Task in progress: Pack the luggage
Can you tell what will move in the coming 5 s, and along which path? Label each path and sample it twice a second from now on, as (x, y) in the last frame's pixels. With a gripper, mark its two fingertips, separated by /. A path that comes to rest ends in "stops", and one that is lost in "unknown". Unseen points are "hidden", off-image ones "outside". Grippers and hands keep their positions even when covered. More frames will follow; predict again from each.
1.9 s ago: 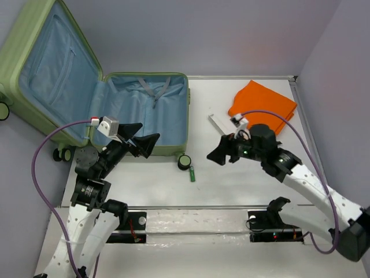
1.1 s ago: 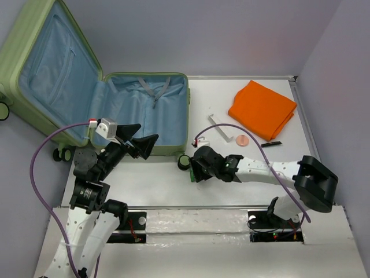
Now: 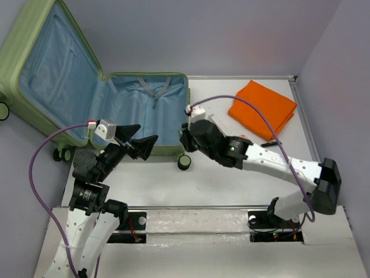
small green tube: (181, 134) (149, 126) (149, 126) (149, 126) (149, 126) (149, 126) (149, 126) hidden (149, 126) stops
long white box: (220, 128) (220, 128) (220, 128) (218, 118) hidden (116, 129) stops
round pink puff: (242, 140) (242, 140) (242, 140) (242, 140) (242, 140) (242, 140) (241, 138) (172, 129) (150, 131) (152, 136) (152, 136)
robot's left gripper: (141, 124)/(157, 134) (140, 125)/(157, 134) (140, 125)/(157, 134) (140, 125)/(157, 134) (141, 125)/(157, 135) (142, 126)/(158, 137) (142, 126)/(158, 137) (141, 126)/(157, 137) (141, 129)/(157, 141) (144, 132)/(159, 147) (143, 133)/(159, 147)
robot's right gripper: (183, 137)/(185, 136) (204, 110)/(218, 107) (213, 134)/(225, 130) (217, 126)/(221, 125) (165, 108)/(180, 101) (235, 133)/(247, 134) (241, 137)/(241, 137) (170, 102)/(179, 99) (238, 121)/(247, 124) (269, 139)/(277, 145) (265, 138)/(273, 144)

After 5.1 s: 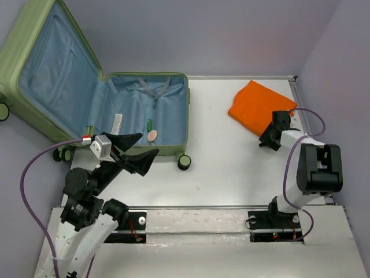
slim black stick: (269, 144) (268, 145) (243, 130) (132, 132) (109, 137) hidden (109, 137) stops
folded orange cloth: (262, 109) (262, 109) (262, 109) (262, 109) (262, 109) (262, 110) (254, 122) stops
robot's left gripper: (143, 133)/(158, 147) (143, 134)/(158, 148) (140, 132)/(157, 144) (133, 127)/(151, 132) (145, 125)/(161, 129) (170, 124)/(185, 127) (194, 129)/(211, 131) (210, 130)/(227, 129) (221, 127)/(237, 125) (231, 119)/(233, 119) (229, 121)/(230, 121)
robot's right gripper: (264, 141)/(271, 146) (265, 145)/(268, 148) (241, 130)/(244, 131) (171, 110)/(185, 108) (238, 110)/(250, 111) (243, 123)/(244, 123) (231, 131)/(247, 135) (257, 120)/(273, 128) (251, 123)/(266, 130) (256, 127)/(270, 137) (276, 130)/(284, 144)

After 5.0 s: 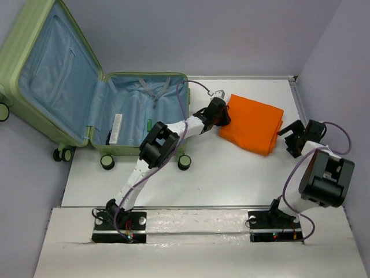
green hard-shell suitcase: (95, 90) (95, 90) (95, 90) (95, 90) (95, 90) (95, 90) (95, 90) (95, 90) (95, 90) (95, 90) (105, 92)
folded orange cloth: (251, 124) (250, 124) (246, 123) (242, 118) (207, 94) (142, 117) stops
robot's left gripper: (229, 121)/(230, 121) (229, 121)/(230, 121) (226, 120)/(228, 120) (227, 117)/(229, 117) (185, 75)/(187, 74) (106, 92)/(123, 81) (54, 114)/(73, 98) (51, 133)/(64, 123) (36, 127)/(49, 116) (49, 126)/(49, 125) (71, 117)/(72, 117)
robot's right gripper: (278, 132)/(287, 147) (257, 121)/(262, 129) (253, 121)/(254, 123) (255, 120)/(256, 122) (214, 82)/(216, 83) (154, 105)/(167, 108) (151, 94)/(167, 89) (168, 115)/(183, 109) (176, 119)/(189, 114) (184, 115)/(195, 113) (186, 117)/(190, 116)

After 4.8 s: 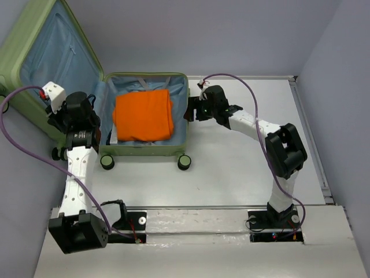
green hard-shell suitcase: (96, 89) (119, 98) (142, 107) (170, 114) (172, 114) (171, 113) (171, 111) (170, 111) (170, 111) (166, 111) (164, 112)
robot's left gripper: (51, 120)/(52, 119) (115, 122)/(117, 121) (168, 122)/(194, 129) (98, 91)/(115, 82) (107, 130)/(112, 123) (122, 132)/(125, 129) (129, 149)/(136, 145) (106, 76)/(123, 65) (105, 72)/(118, 63) (119, 85)/(131, 77) (100, 119)/(109, 108)
robot's right gripper: (184, 116)/(196, 114) (189, 115)/(189, 115) (196, 116)/(197, 116) (220, 118)/(231, 121) (237, 117)/(237, 117) (214, 113)/(214, 113) (208, 78)/(222, 81) (209, 116)/(209, 116) (211, 150)/(211, 150) (206, 138)/(206, 138) (203, 108)/(205, 108)

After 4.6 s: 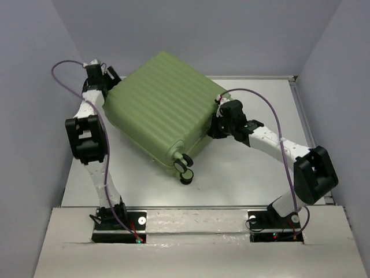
green hard-shell suitcase: (165, 112) (163, 112) (162, 112) (161, 112) (160, 112) (158, 111) (157, 110) (157, 109) (154, 109) stops
robot's left gripper: (116, 93)/(127, 85) (107, 139)/(118, 128) (98, 111)/(113, 101) (102, 75)/(116, 65) (99, 74)/(110, 64) (101, 104)/(109, 92) (96, 96)/(109, 83) (155, 137)/(160, 136) (155, 148)/(163, 146) (146, 147)/(156, 144) (157, 155)/(165, 153)
robot's right gripper: (207, 133)/(207, 133) (196, 84)/(210, 85) (212, 77)/(215, 76) (202, 147)/(202, 147) (197, 148)/(197, 148) (201, 124)/(201, 124) (206, 109)/(214, 109) (211, 139)/(212, 139) (200, 139)/(202, 138) (200, 134)/(204, 130) (197, 138)/(199, 133)

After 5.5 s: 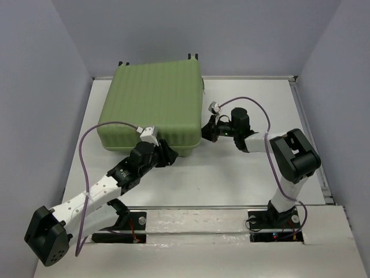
green hard-shell suitcase: (154, 109) (158, 106) (163, 103) (165, 102) (165, 103) (165, 103) (174, 104) (193, 122) stops
robot's left gripper: (169, 154)/(177, 153) (171, 145)/(181, 143) (177, 140)/(188, 139) (123, 130)/(138, 121) (94, 107)/(105, 94) (105, 114)/(113, 101) (120, 124)/(128, 112) (136, 152)/(147, 142) (122, 77)/(137, 65) (131, 89)/(140, 77) (143, 93)/(148, 81)
robot's right gripper: (195, 134)/(195, 134) (200, 140)/(200, 140) (184, 188)/(184, 188) (199, 167)/(199, 167) (213, 115)/(227, 114) (226, 93)/(227, 94) (214, 110)/(214, 110) (234, 117)/(235, 117) (232, 114)/(242, 117) stops

